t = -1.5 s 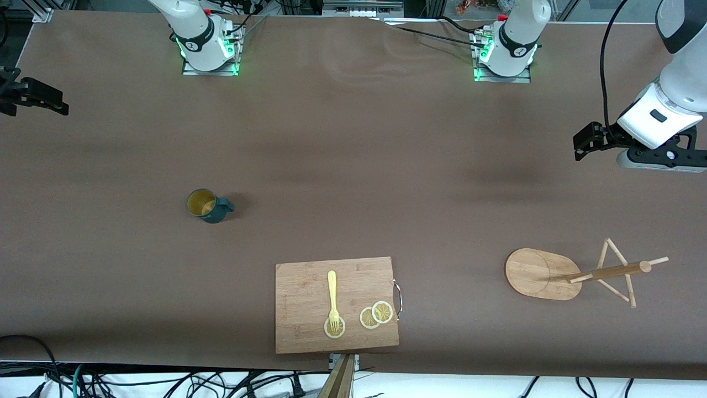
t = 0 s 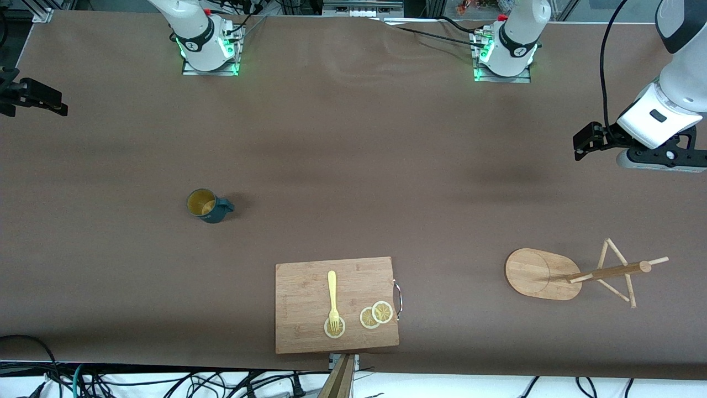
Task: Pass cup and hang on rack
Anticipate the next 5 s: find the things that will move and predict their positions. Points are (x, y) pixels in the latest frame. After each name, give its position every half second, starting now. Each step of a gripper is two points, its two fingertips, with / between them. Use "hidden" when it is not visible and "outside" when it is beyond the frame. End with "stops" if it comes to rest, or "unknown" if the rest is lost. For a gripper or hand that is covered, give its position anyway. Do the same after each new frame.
robot's right gripper: (16, 111)/(64, 111) (16, 111)/(64, 111) (20, 119)/(67, 119) (37, 132)/(82, 131) (76, 158)/(116, 156) (120, 174)/(153, 176) (155, 185)/(185, 188) (164, 194)/(193, 197) (172, 200)/(198, 202) (187, 204)/(192, 204) (192, 211)/(194, 211)

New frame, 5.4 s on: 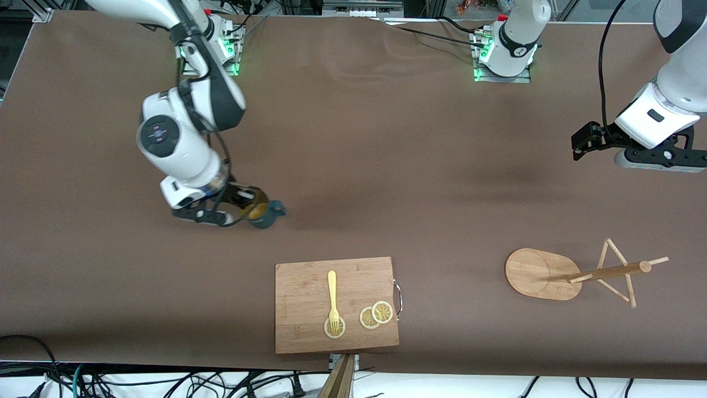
teal mug with yellow interior: (261, 210) (347, 197) (386, 179) (404, 165) (410, 156) stops
robot's left gripper: (576, 156)/(620, 159) (577, 156)/(621, 159) (577, 156)/(621, 160) (576, 156)/(620, 160) (573, 156)/(618, 159) (571, 158)/(615, 161) (564, 160)/(605, 163) (556, 159)/(595, 164) (540, 142)/(574, 155) (549, 131)/(569, 153) (556, 128)/(564, 157)
robot's right gripper: (242, 206)/(243, 206) (328, 190)/(329, 190) (372, 171)/(373, 172) (389, 156)/(390, 157) (395, 148)/(396, 149) (396, 147)/(403, 149) (386, 144)/(415, 150) (336, 166)/(370, 168) (262, 189)/(300, 185) (165, 201)/(205, 196) (75, 183)/(118, 183)

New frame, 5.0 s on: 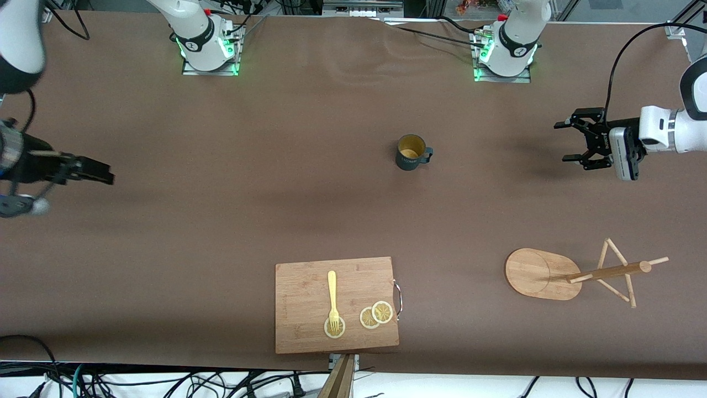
teal mug with yellow interior: (412, 153) (412, 153) (412, 153) (412, 153) (412, 153) (412, 153) (412, 153) (412, 153) (415, 148) (457, 141) (520, 141)
robot's left gripper: (555, 128)/(563, 157) (547, 129)/(550, 162) (509, 143)/(510, 175) (461, 148)/(462, 177) (440, 147)/(440, 174) (436, 145)/(436, 171) (426, 147)/(425, 164) (424, 152)/(424, 158) (428, 149)/(428, 156) (469, 143)/(468, 150) (553, 141)/(550, 149)
robot's right gripper: (69, 180)/(112, 181) (31, 142)/(76, 145) (3, 122)/(53, 127) stops

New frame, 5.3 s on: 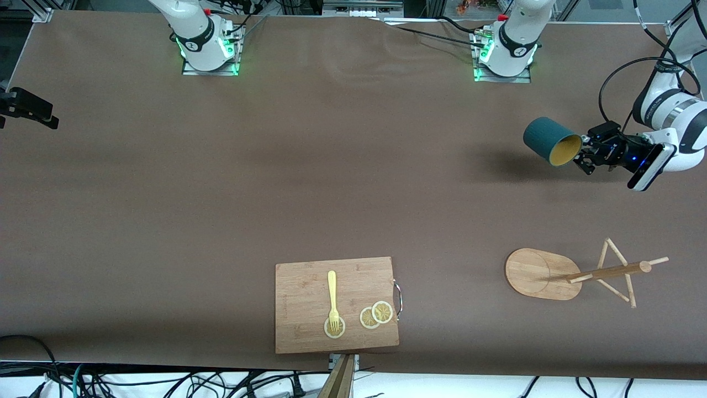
teal mug with yellow interior: (552, 142) (586, 165) (594, 204) (595, 225) (596, 230) (597, 235) (607, 244) stops
robot's left gripper: (570, 142)/(566, 150) (595, 162)/(587, 167) (615, 204)/(606, 206) (614, 222)/(605, 223) (603, 225)/(595, 227) (608, 230)/(599, 231) (620, 238)/(611, 239) (617, 242)/(609, 244) (623, 240)/(605, 244) (638, 229)/(606, 239) (644, 226)/(613, 232)

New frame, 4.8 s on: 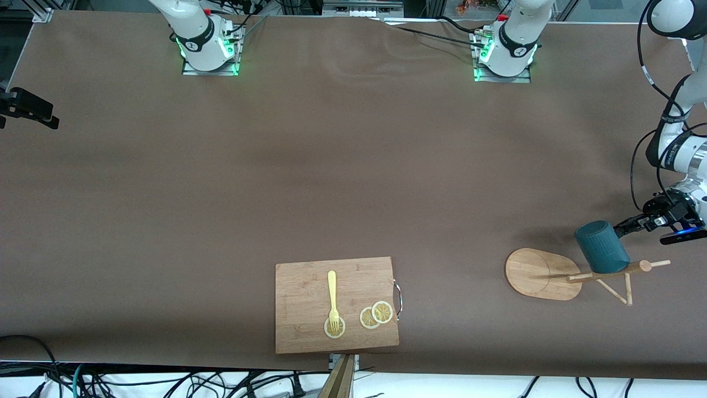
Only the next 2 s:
robot's left gripper: (646, 228)/(614, 235) (645, 218)/(619, 222) (632, 203)/(633, 204) (575, 201)/(606, 205) (545, 198)/(585, 207)

